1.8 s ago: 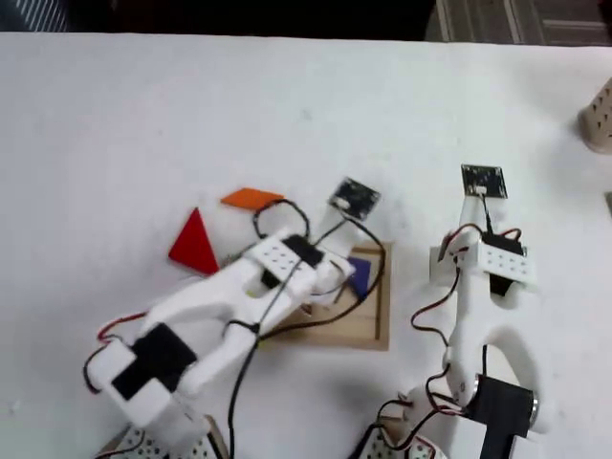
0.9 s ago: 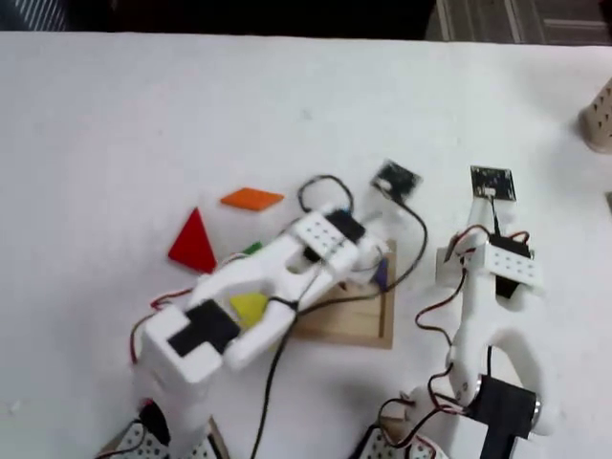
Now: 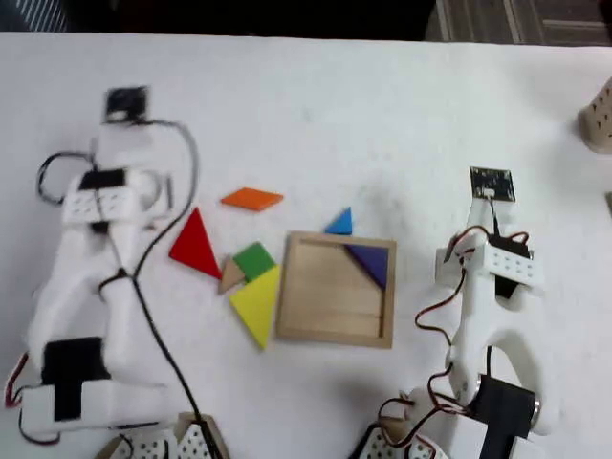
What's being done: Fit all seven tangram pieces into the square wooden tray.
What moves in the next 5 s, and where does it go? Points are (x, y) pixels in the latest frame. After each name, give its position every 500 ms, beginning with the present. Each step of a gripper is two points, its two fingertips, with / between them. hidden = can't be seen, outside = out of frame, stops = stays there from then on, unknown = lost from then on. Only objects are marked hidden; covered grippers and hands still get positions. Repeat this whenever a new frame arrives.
orange parallelogram: (251, 199) (251, 199) (251, 199) hidden hidden (250, 186) (274, 174) (331, 262) (341, 269) stops
left gripper: (153, 203)/(164, 203) (109, 212)/(120, 209) (99, 204)/(111, 200) (99, 199)/(111, 194) (99, 198)/(111, 193) (99, 198)/(111, 193) (99, 198)/(111, 193) (100, 198)/(112, 193) (137, 198)/(148, 196) (142, 196)/(153, 194) (164, 206)/(176, 206)
right gripper: (449, 266)/(461, 268) (404, 254)/(417, 251) (282, 229)/(299, 215) (243, 215)/(262, 191) (242, 210)/(257, 189) (244, 199)/(257, 179) (267, 185)/(281, 164) (323, 271)/(339, 253) (332, 275)/(350, 260) (351, 263)/(373, 251) (416, 278)/(432, 277)

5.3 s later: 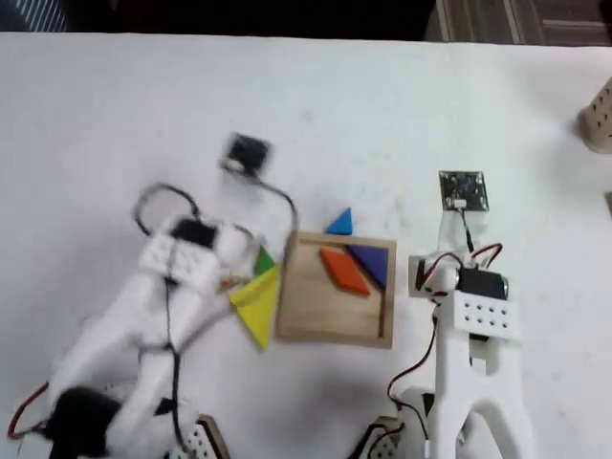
orange parallelogram: (344, 271) (344, 271) (345, 272) (354, 280) (368, 295) (373, 302) stops
left gripper: (239, 249)/(249, 253) (286, 262)/(295, 268) (323, 271)/(331, 278) (342, 278)/(349, 285) (353, 291)/(361, 298) (341, 285)/(350, 293) (270, 219)/(282, 224) (182, 224)/(193, 224) (113, 225)/(125, 223) (124, 215)/(135, 212) (133, 207)/(144, 204)
right gripper: (424, 274)/(440, 273) (432, 275)/(448, 275) (438, 274)/(454, 274) (440, 272)/(456, 273) (439, 273)/(455, 274) (439, 273)/(455, 274) (436, 273)/(452, 274) (422, 271)/(438, 271) (402, 264)/(419, 264) (361, 235)/(382, 239) (327, 213)/(351, 221)

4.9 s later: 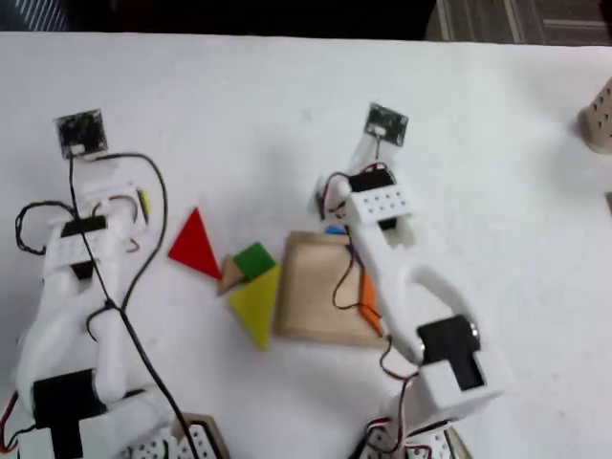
small blue triangle: (341, 224) (341, 224) (341, 224) hidden (339, 226) (338, 226) (336, 227) (341, 227) (347, 225) (352, 225) (355, 228)
right gripper: (328, 212)/(352, 220) (324, 216)/(350, 223) (322, 219)/(349, 224) (318, 224)/(349, 226) (323, 220)/(353, 225) (318, 219)/(349, 224) (318, 221)/(349, 225) (325, 219)/(355, 225) (333, 215)/(361, 220) (340, 212)/(367, 217) (343, 215)/(370, 220)

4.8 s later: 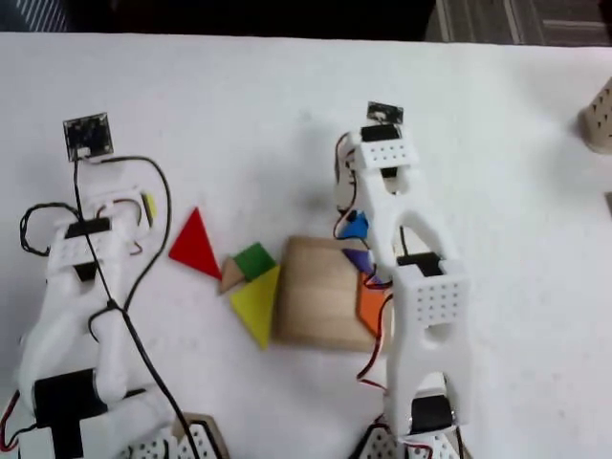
small blue triangle: (356, 227) (353, 229) (353, 232) (339, 227) (337, 226) (344, 234) (332, 232) stops
right gripper: (344, 212)/(371, 218) (341, 218)/(368, 223) (342, 225)/(368, 229) (329, 218)/(354, 215) (327, 219)/(352, 214) (332, 227)/(359, 228) (315, 224)/(343, 218) (313, 224)/(344, 221) (316, 222)/(347, 226) (313, 220)/(344, 226) (310, 221)/(342, 227)

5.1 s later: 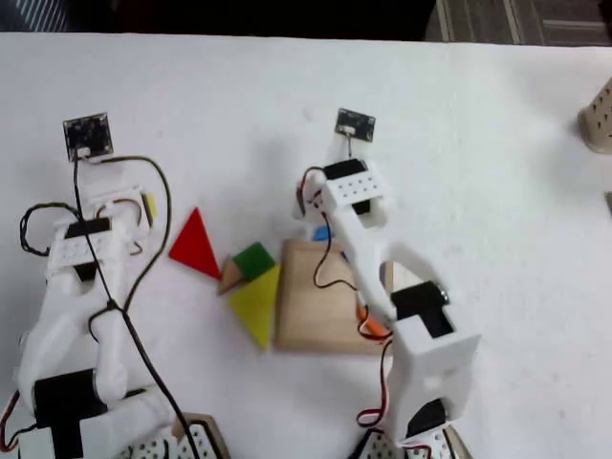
small blue triangle: (327, 230) (325, 230) (323, 228) (320, 226) hidden hidden (319, 225) (318, 226) (314, 226) (309, 225) (309, 237)
left gripper: (136, 208)/(147, 206) (136, 208)/(147, 206) (160, 212)/(172, 210) (184, 215)/(197, 215) (243, 215)/(259, 221) (308, 213)/(330, 225) (307, 208)/(337, 221) (306, 212)/(339, 219) (306, 216)/(339, 218) (306, 213)/(339, 217) (313, 223)/(342, 231)
right gripper: (310, 221)/(341, 228) (307, 222)/(337, 228) (338, 224)/(366, 229) (370, 227)/(395, 230) (414, 265)/(436, 269) (456, 319)/(474, 324) (452, 334)/(471, 337) stops

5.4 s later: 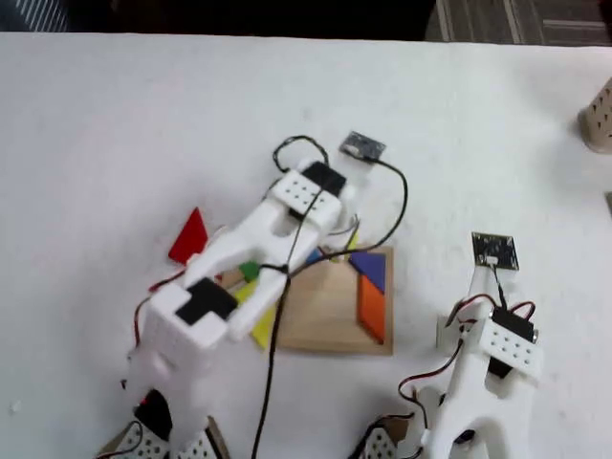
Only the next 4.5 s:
small blue triangle: (313, 252) hidden hidden hidden (338, 284) hidden hidden hidden hidden (336, 297)
left gripper: (321, 237)/(349, 248) (327, 273)/(346, 291) (331, 282)/(350, 300) (335, 299)/(352, 315) (341, 304)/(354, 317) (330, 286)/(341, 296) (332, 272)/(341, 280) (335, 273)/(345, 282) (340, 279)/(349, 288) (324, 282)/(333, 290)

